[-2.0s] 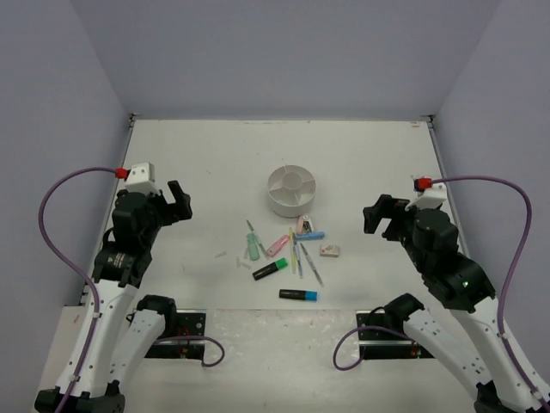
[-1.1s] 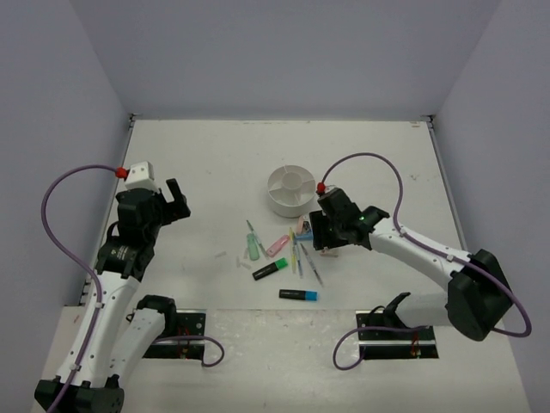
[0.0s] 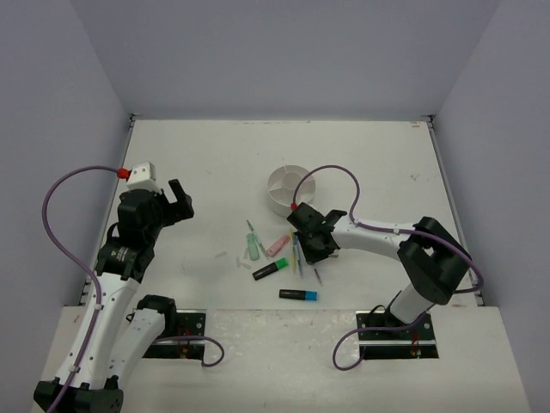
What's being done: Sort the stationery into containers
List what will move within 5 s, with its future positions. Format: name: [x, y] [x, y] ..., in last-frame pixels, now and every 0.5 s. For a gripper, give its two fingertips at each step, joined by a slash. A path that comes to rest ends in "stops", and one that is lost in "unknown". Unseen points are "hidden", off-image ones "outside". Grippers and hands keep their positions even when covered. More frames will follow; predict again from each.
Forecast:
grey pen: [312, 264] [314, 235] [318, 233] [319, 234] [321, 234] [322, 235] [313, 239] [296, 246] [279, 249] [281, 246] [282, 244]
clear pen cap: [246, 253] [246, 253] [246, 253] [246, 253] [246, 253] [246, 253] hidden [264, 209] [277, 207] stops
robot's left gripper: [158, 205]/[189, 198] [184, 218]/[211, 208] [223, 243]/[248, 227] [234, 237]/[253, 235] [243, 244]/[249, 245] [243, 248]/[247, 249] [248, 247]/[248, 247] [259, 209]/[259, 209] [276, 201]/[276, 201] stops
robot's right gripper: [312, 261]/[313, 261] [315, 232]/[316, 232] [319, 228]/[320, 228] [326, 229]/[328, 228] [322, 233]/[323, 232] [321, 234]/[322, 233] [320, 234]/[321, 234] [294, 244]/[294, 243] [277, 248]/[277, 248] [279, 245]/[280, 244] [281, 242]/[281, 241]

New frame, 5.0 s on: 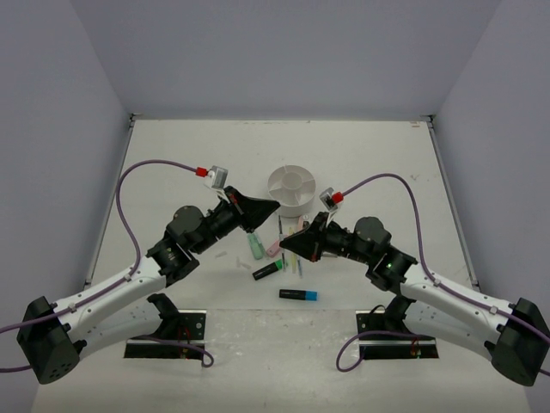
grey pen: [282, 244] [281, 239] [277, 225] [278, 228] [278, 231] [278, 237] [278, 237] [277, 224] [269, 200] [284, 178] [296, 161]
clear pen cap: [279, 208] [279, 210] [278, 212] [279, 215] [274, 207] [272, 216] [272, 215] [270, 202] [263, 179] [284, 159] [300, 143]
robot's left gripper: [278, 202]/[278, 202] [278, 206]/[278, 206] [275, 205]/[278, 207] [279, 211]/[279, 211] [269, 199]/[279, 209] [272, 191]/[278, 197] [279, 201]/[280, 201] [277, 188]/[277, 188] [264, 172]/[264, 172] [259, 171]/[267, 175] [209, 171]/[240, 168]
robot's right gripper: [281, 242]/[281, 241] [281, 237]/[281, 237] [276, 223]/[276, 222] [271, 229]/[274, 225] [269, 233]/[269, 232] [268, 241]/[268, 240] [269, 240]/[269, 239] [269, 223]/[270, 222] [256, 209]/[257, 208] [252, 204]/[253, 203] [293, 160]/[295, 159]

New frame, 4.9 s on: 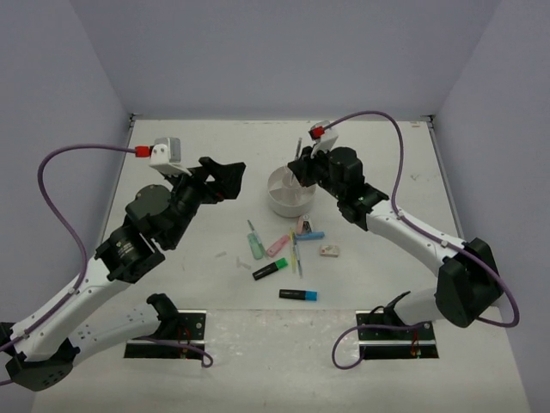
grey pen: [296, 161] [296, 161] [293, 174] stops
blue pen: [297, 256] [297, 256] [297, 256] [297, 256] [297, 256] [297, 256] [299, 252] [306, 215] [313, 222] stops
clear pen cap: [300, 143] [297, 144] [294, 161] stops
clear pen cap: [246, 265] [246, 265] [246, 265] [246, 265] [246, 265] [246, 265] [246, 265] [246, 265] [246, 265] [244, 267] [211, 291]
robot's left gripper: [213, 166]/[243, 163] [210, 200]/[240, 200] [210, 209]/[240, 209] [184, 216]/[219, 213] [184, 223]/[218, 222] [186, 223]/[219, 223] [187, 224]/[221, 223] [207, 242]/[237, 235] [224, 254]/[246, 246] [244, 259]/[249, 255] [248, 265]/[253, 262]
robot's right gripper: [290, 164]/[292, 163] [294, 164]/[295, 163] [293, 170]/[302, 168] [303, 231]/[309, 230] [301, 258]/[306, 256] [296, 256]/[300, 254] [299, 252]/[299, 252] [307, 216]/[307, 216] [314, 222]/[314, 221] stops

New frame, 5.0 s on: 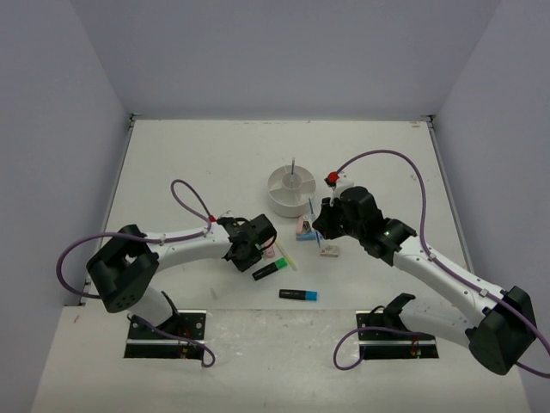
blue pen: [315, 224] [315, 224] [309, 226] [304, 228] [299, 230] [298, 231] [300, 232] [303, 234] [305, 234] [306, 234] [299, 238]
clear pen cap: hidden hidden hidden hidden [231, 257] [231, 257] [231, 257] [231, 257] [231, 257] [231, 257] [243, 235]
clear pen cap: [213, 293] [183, 266] hidden hidden hidden [183, 266] stops
robot's left gripper: [248, 265]/[253, 262] [246, 257]/[252, 254] [207, 249]/[214, 244] [169, 267]/[174, 261] [173, 283]/[175, 281] [195, 253]/[204, 247] [235, 234]/[244, 233] [233, 241]/[240, 243] [229, 253]/[237, 255] [232, 255]/[234, 256] [244, 227]/[245, 227]
robot's right gripper: [315, 224]/[316, 223] [315, 223]/[316, 223] [312, 225]/[313, 225] [302, 229]/[303, 229] [299, 231]/[299, 230] [299, 231]/[299, 231] [300, 233]/[300, 233] [303, 235]/[304, 235] [305, 235]/[305, 235] [305, 235]/[306, 234] [297, 238]/[297, 237]

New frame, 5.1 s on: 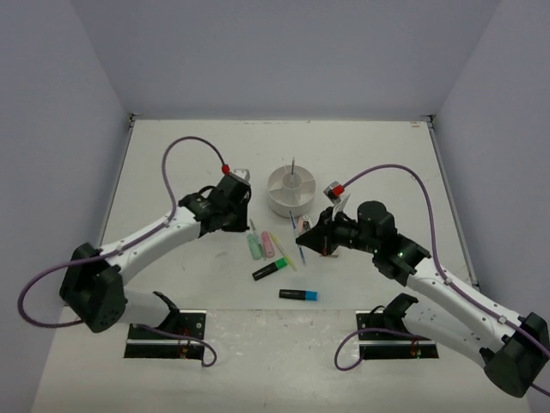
blue pen: [297, 238] [277, 240] [276, 234] [278, 229] [278, 229] [277, 222] [273, 207] [273, 211] [273, 216] [275, 224] [276, 219]
clear pen cap: [245, 231] [272, 196] [272, 195] [273, 196] [273, 198] [273, 194] [268, 181] [269, 185] [269, 191] [271, 201] [271, 196]
robot's left gripper: [244, 227]/[245, 227] [270, 190]/[270, 190] [270, 189]/[271, 189] [271, 190]/[272, 190] [271, 192]/[272, 192] [273, 193]/[274, 193] [272, 192]/[275, 193] [277, 199]/[277, 199] [272, 195]/[278, 204] [275, 189]/[277, 194] [280, 193]/[280, 194]
robot's right gripper: [297, 238]/[297, 238] [276, 240]/[277, 240] [276, 234]/[276, 234] [277, 230]/[277, 229] [278, 229]/[278, 229] [278, 224]/[279, 224] [273, 207]/[273, 206] [266, 213]/[269, 210] [263, 221]/[263, 220] [264, 230]/[265, 228] [267, 226]/[267, 224]

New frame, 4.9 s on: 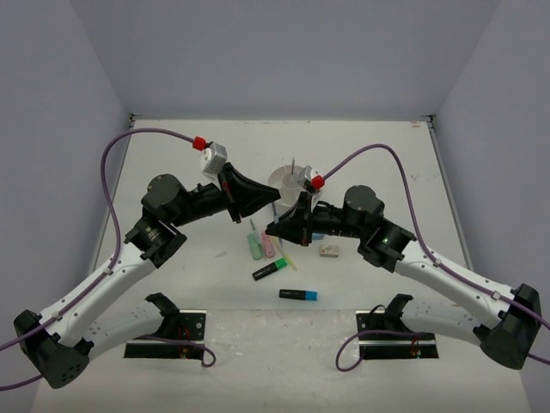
blue pen: [277, 223] [271, 204] [270, 194] [288, 174] [293, 169] hidden [290, 173] stops
clear pen cap: [272, 200] [263, 182] hidden hidden hidden hidden [291, 162] stops
robot's left gripper: [280, 194]/[280, 195] [270, 175]/[270, 175] [273, 172]/[281, 178] [194, 169]/[229, 167] [160, 193]/[197, 187] [138, 194]/[173, 179] [95, 189]/[128, 167] [112, 178]/[150, 162] [146, 178]/[182, 172] [165, 197]/[199, 192] [174, 200]/[207, 198]
robot's right gripper: [267, 227]/[267, 225] [261, 209]/[262, 207] [260, 200]/[261, 198] [293, 156]/[294, 155] [292, 162]/[298, 160] [275, 178]/[286, 173] [202, 267]/[210, 254] [169, 292]/[175, 278] [168, 298]/[175, 285] [176, 304]/[182, 289] [168, 298]/[173, 281]

